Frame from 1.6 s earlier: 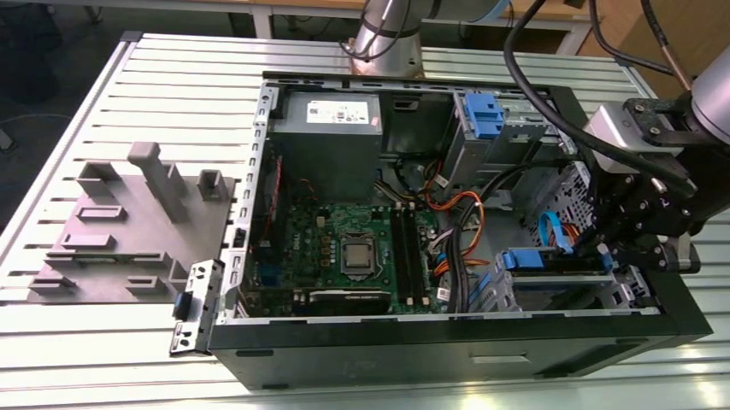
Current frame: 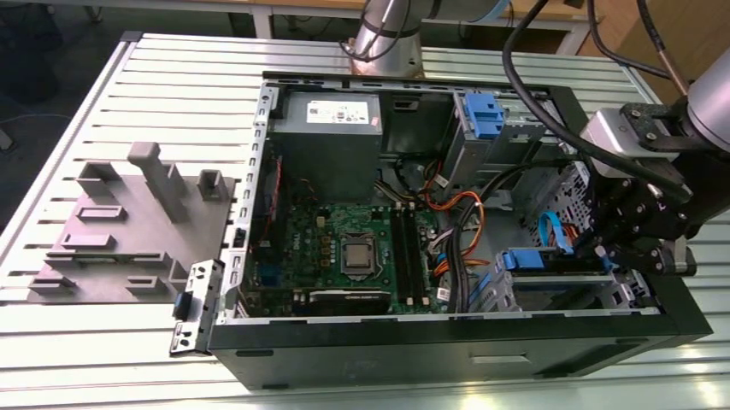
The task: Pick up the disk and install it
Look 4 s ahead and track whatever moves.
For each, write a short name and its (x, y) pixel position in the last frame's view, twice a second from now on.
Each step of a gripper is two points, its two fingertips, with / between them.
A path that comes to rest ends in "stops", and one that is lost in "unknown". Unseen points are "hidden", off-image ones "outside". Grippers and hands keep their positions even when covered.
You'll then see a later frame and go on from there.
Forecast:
gripper: (586, 249)/(589, 255) (585, 250)/(588, 256) (584, 251)/(587, 257) (584, 252)/(586, 258) (581, 246)/(588, 264) (582, 245)/(590, 263) (588, 239)/(596, 257) (594, 233)/(602, 252) (596, 231)/(605, 250)

